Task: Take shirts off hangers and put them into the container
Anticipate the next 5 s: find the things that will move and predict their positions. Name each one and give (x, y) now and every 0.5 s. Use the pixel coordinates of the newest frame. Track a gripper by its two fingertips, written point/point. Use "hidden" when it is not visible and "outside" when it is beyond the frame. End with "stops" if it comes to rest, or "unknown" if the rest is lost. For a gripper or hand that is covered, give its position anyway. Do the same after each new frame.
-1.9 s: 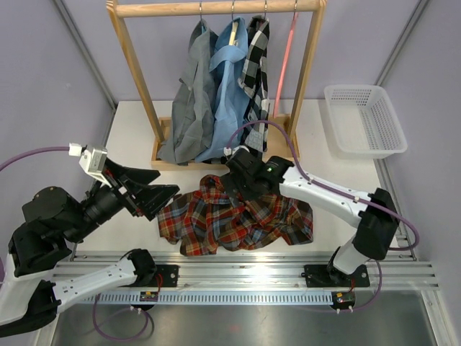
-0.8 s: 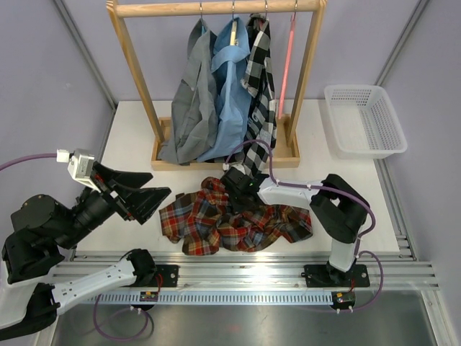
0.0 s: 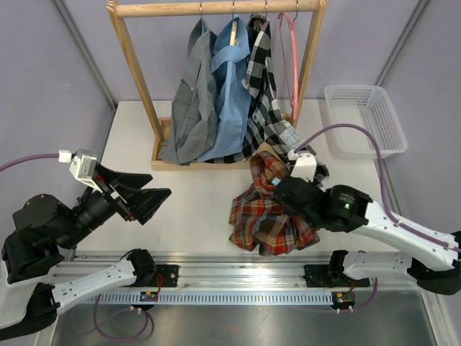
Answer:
red plaid shirt: (272, 210) (309, 175) (300, 194) (258, 224) (245, 234) (248, 229) (247, 226) (251, 225) (284, 185) (318, 156) (339, 143)
black and white checked shirt: (265, 110) (266, 107) (270, 107) (264, 104) (260, 100) (261, 100) (261, 100) (261, 100) (263, 105) (265, 111) (265, 112)
robot's left gripper: (152, 176)/(170, 189) (153, 175)/(172, 187) (153, 174)/(171, 187) (152, 174)/(170, 187) (149, 175)/(168, 187) (148, 175)/(167, 186) (144, 177)/(162, 188) stops
robot's right gripper: (284, 198)/(285, 198) (324, 163)/(325, 163) (298, 180)/(299, 180) (237, 218)/(249, 209) (230, 231)/(249, 215) (227, 240)/(246, 223) (225, 228)/(246, 215) (240, 221)/(241, 220) (285, 175)/(288, 175) (331, 141)/(334, 142) (379, 124)/(382, 126)

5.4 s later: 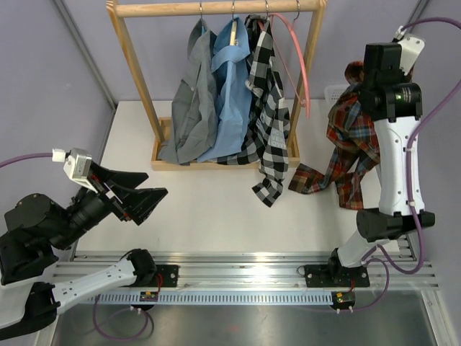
red plaid shirt: (352, 137) (367, 104) (383, 71) (386, 59) (362, 93) (360, 111) (358, 121) stops
robot's left gripper: (148, 175)/(167, 189) (149, 174)/(168, 188) (153, 174)/(173, 188) (165, 169)/(187, 183) (158, 171)/(178, 184) (152, 174)/(170, 187) (155, 173)/(175, 185) (153, 174)/(173, 186) (150, 175)/(168, 187) (146, 176)/(164, 189) (151, 179)/(167, 192)
robot's right gripper: (380, 92)/(383, 94) (401, 39)/(404, 40) outside outside/(420, 1) (365, 84)/(367, 85) (374, 94)/(376, 96) (357, 125)/(359, 126) (345, 120)/(363, 130) (367, 73)/(393, 87) (353, 104)/(383, 112) (311, 149)/(330, 147)

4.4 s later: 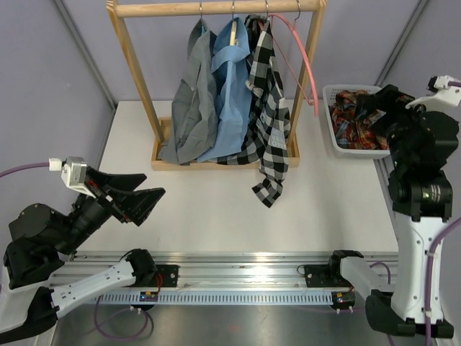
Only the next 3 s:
robot's left gripper: (146, 175)/(164, 188) (149, 178)/(165, 192) (170, 177)/(188, 189) (169, 176)/(187, 189) (165, 175)/(184, 187) (162, 174)/(183, 184) (161, 175)/(186, 181)
robot's right gripper: (361, 96)/(391, 107) (314, 147)/(334, 144) (292, 168)/(307, 163) (260, 159)/(276, 151) (245, 158)/(268, 151) (240, 164)/(263, 156) (245, 160)/(270, 152)

